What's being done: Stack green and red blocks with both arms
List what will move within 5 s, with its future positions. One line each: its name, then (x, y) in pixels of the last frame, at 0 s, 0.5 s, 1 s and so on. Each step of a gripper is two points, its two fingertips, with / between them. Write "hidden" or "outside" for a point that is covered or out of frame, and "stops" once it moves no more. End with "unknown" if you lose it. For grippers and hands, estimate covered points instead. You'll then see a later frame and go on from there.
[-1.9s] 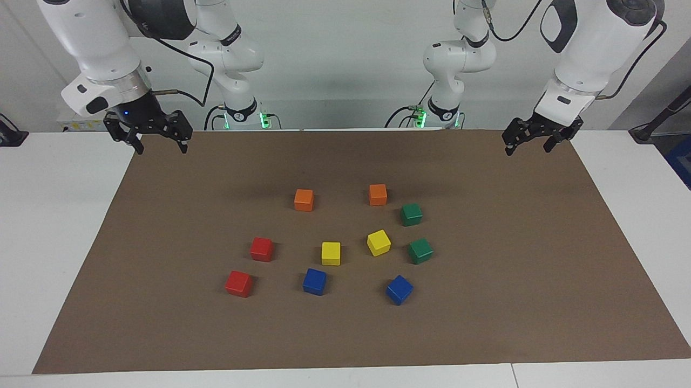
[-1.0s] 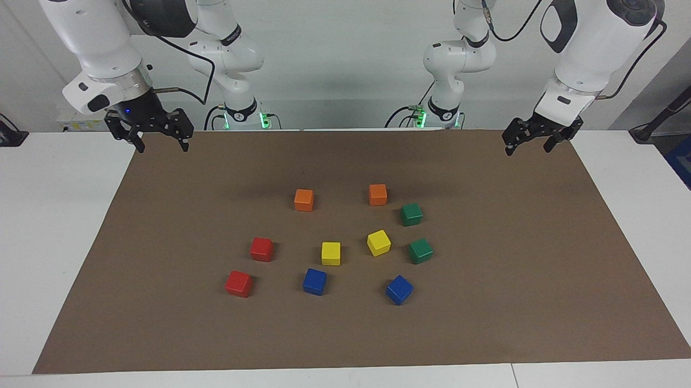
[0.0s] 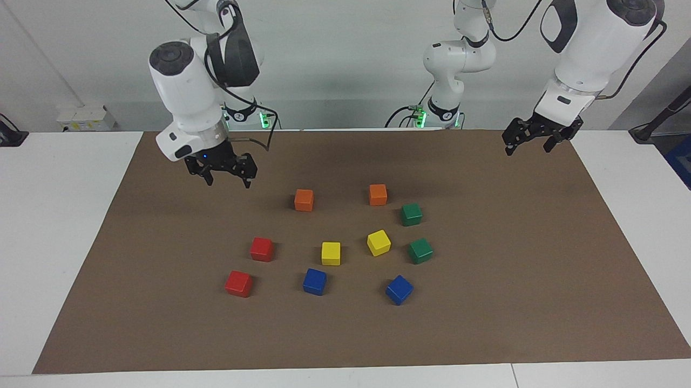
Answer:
red block: (261, 249) (261, 249) (261, 249) (261, 249) (261, 250) (248, 249) (198, 242) (184, 252) (182, 260) stops
green block: (411, 214) (411, 214) (411, 214) (411, 214) (411, 214) (411, 214) (411, 214) (459, 215) (497, 216) (505, 225) (505, 227)
robot's left gripper: (511, 152)/(547, 148) (512, 151)/(547, 147) (512, 155)/(547, 150) (448, 195)/(477, 188) (419, 217)/(444, 208) (402, 221)/(428, 213) (401, 221)/(421, 215) (452, 218)/(468, 216) (495, 220)/(512, 219) (496, 230)/(512, 228) (494, 229)/(520, 228)
robot's right gripper: (221, 198)/(254, 202) (232, 230)/(262, 235) (244, 240)/(273, 246) (248, 244)/(277, 249) (255, 247)/(271, 251) (246, 247)/(262, 251) (172, 238)/(192, 239) (174, 251)/(192, 253) (176, 259)/(193, 260) (177, 254)/(209, 256) (208, 260)/(241, 264)

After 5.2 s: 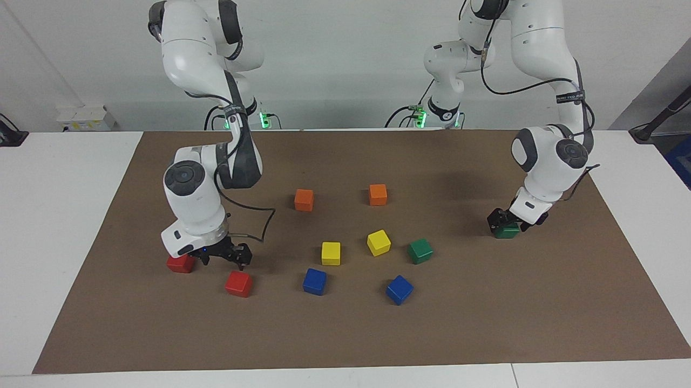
red block: (239, 283) (239, 283) (238, 284) (237, 284) (236, 285) (237, 284) (202, 266) (170, 248) (171, 254) stops
green block: (420, 251) (420, 251) (420, 251) (420, 251) (420, 251) (428, 249) (495, 222) (527, 215) (521, 219) stops
robot's left gripper: (495, 230)/(523, 228) (449, 234)/(478, 224) (422, 256)/(447, 243) (416, 258)/(440, 245) (410, 258)/(433, 246) (416, 256)/(430, 248) (482, 223)/(500, 219) (516, 217)/(534, 216) (511, 219)/(528, 218) stops
robot's right gripper: (209, 263)/(241, 268) (214, 274)/(246, 282) (222, 283)/(253, 294) (219, 286)/(249, 297) (223, 285)/(252, 296) (231, 286)/(248, 292) (199, 271)/(218, 273) (162, 251)/(181, 254) (165, 258)/(183, 262) (167, 261)/(185, 264) (162, 257)/(192, 263)

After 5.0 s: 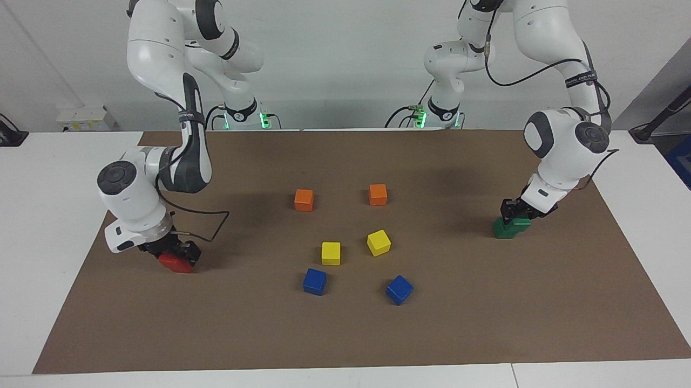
robot's left gripper: (508, 221)/(525, 221) (506, 222)/(523, 221) (501, 222)/(525, 222) (503, 216)/(533, 216) (529, 166)/(565, 167) (530, 148)/(567, 148) (521, 158)/(557, 159) (522, 152)/(558, 152) (524, 149)/(559, 149) (523, 143)/(560, 143) (517, 143)/(555, 143)
robot's right gripper: (162, 257)/(192, 263) (156, 251)/(189, 256) (143, 196)/(180, 201) (147, 162)/(186, 163) (149, 158)/(187, 159) (148, 146)/(187, 146) (143, 145)/(182, 146) stops

